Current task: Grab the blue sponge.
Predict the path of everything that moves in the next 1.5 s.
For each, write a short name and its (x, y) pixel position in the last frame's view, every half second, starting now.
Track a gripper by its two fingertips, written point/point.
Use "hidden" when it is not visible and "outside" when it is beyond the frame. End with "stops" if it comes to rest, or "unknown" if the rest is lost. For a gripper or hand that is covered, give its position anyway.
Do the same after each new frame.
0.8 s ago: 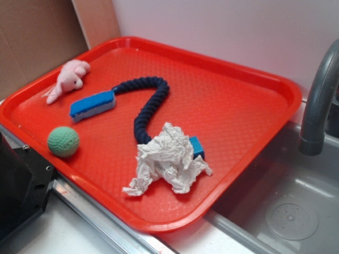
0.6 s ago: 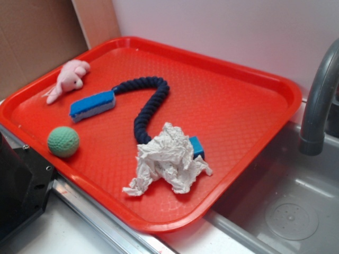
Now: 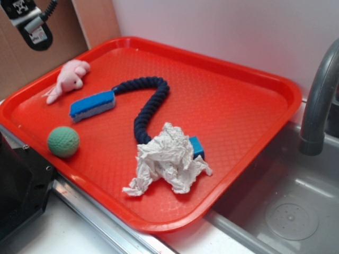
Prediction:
black robot gripper: (42, 47)/(17, 20) (78, 81)/(59, 60) (111, 112)/(94, 90) (105, 117)/(92, 98)

